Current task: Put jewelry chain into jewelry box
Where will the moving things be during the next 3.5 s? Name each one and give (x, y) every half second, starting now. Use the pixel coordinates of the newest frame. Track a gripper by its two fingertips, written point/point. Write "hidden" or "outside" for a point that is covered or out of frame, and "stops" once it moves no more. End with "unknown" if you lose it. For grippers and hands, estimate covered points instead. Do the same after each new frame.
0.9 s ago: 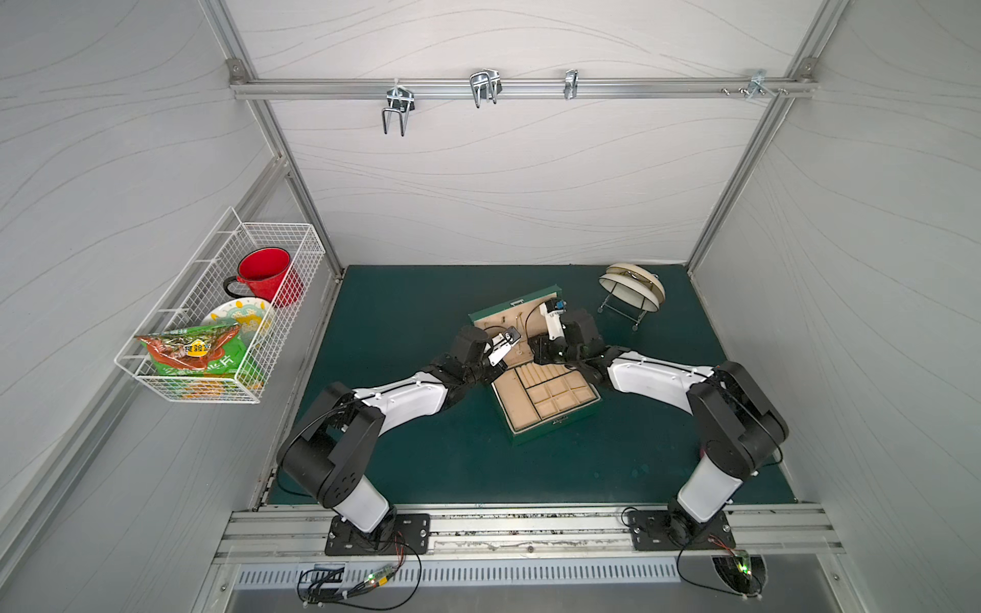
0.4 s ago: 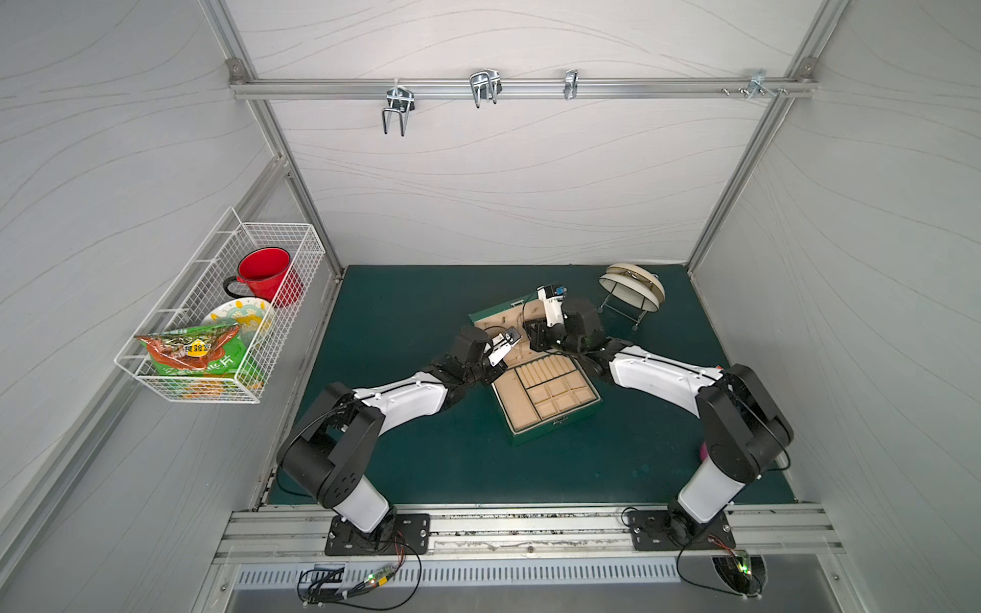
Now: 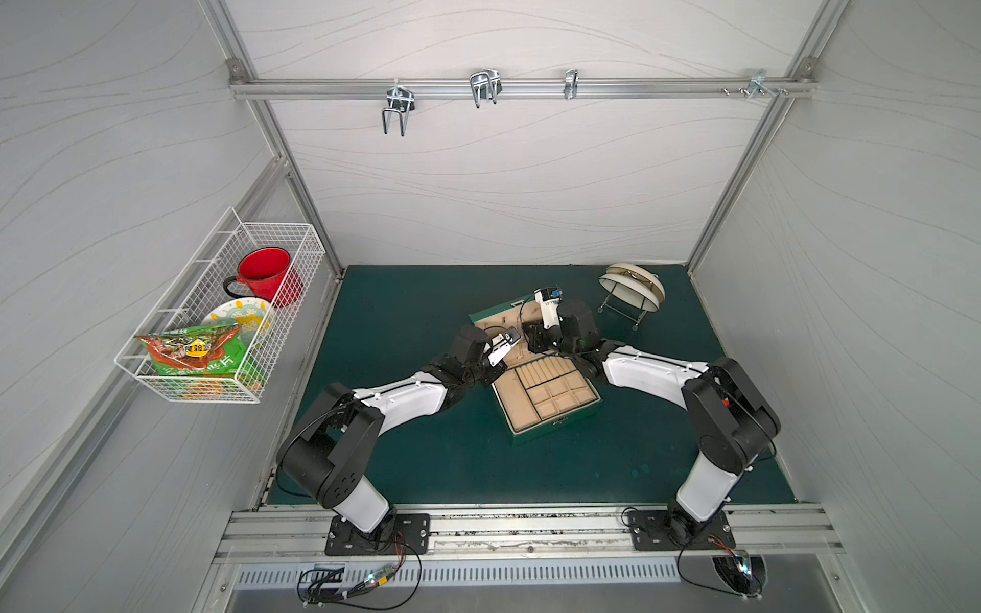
left gripper: (510, 366)/(504, 360) (510, 366)/(504, 360) (510, 366)/(504, 360) (510, 366)/(504, 360) (512, 363)/(504, 356) (506, 354)/(489, 347) (445, 373)/(435, 359) (422, 379)/(418, 361)
right gripper: (521, 329)/(523, 325) (521, 339)/(523, 334) (521, 340)/(523, 335) (522, 342)/(523, 336) (532, 350)/(531, 337) (588, 351)/(586, 328) (636, 377)/(639, 356) (634, 372)/(638, 356)

